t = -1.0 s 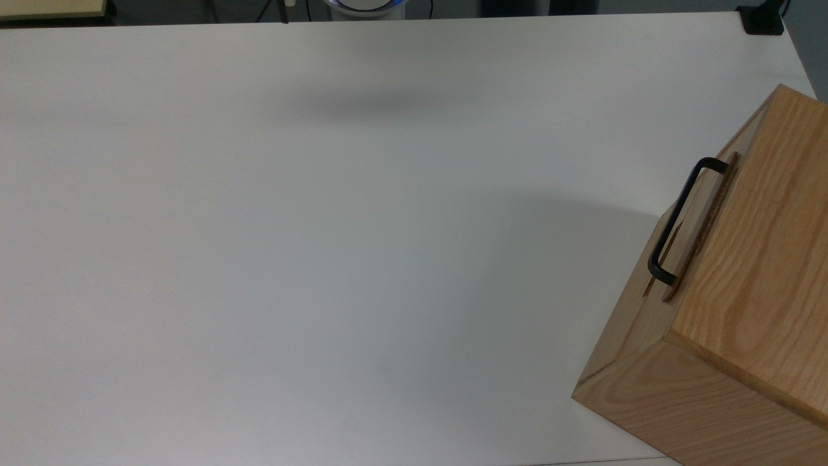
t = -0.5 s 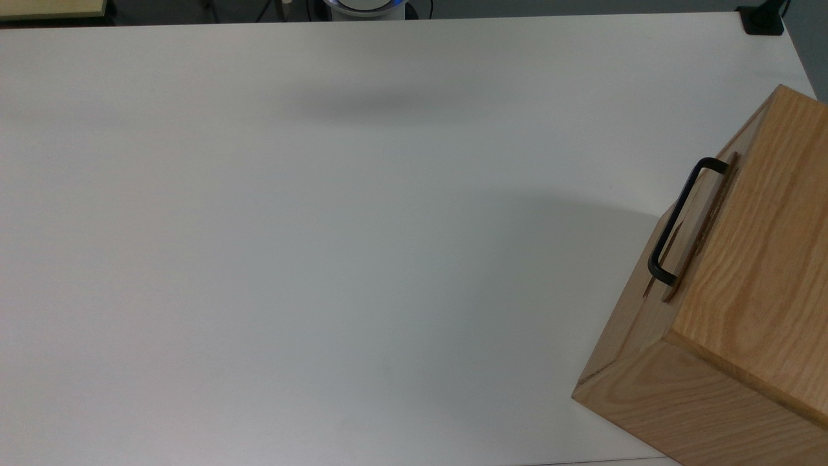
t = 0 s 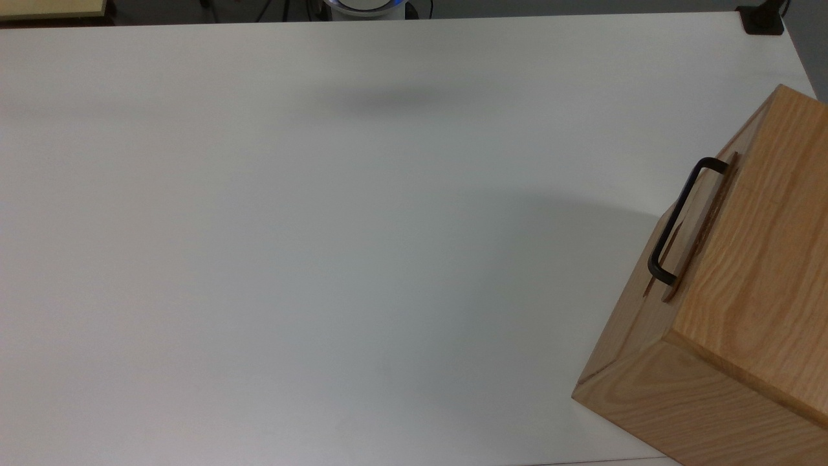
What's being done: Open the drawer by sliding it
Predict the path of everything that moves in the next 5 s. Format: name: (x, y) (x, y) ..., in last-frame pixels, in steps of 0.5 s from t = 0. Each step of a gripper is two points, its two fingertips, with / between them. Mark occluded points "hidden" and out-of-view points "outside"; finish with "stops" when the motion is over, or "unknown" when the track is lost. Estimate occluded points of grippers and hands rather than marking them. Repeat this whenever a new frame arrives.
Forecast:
wooden drawer with black handle: (792, 283) (792, 283) (792, 283) (792, 283) (792, 283) (792, 283) (792, 283) (755, 266) (663, 221) (600, 190) (592, 184)
gripper: outside/(314, 10) (315, 25)/(381, 27) (419, 108)/(479, 115) (537, 162)/(605, 167) (624, 196)/(691, 200) (651, 209)/(702, 212) (675, 212)/(687, 212) (637, 194)/(648, 195) (544, 152)/(555, 153) (474, 121)/(482, 122) (445, 109)/(478, 112)

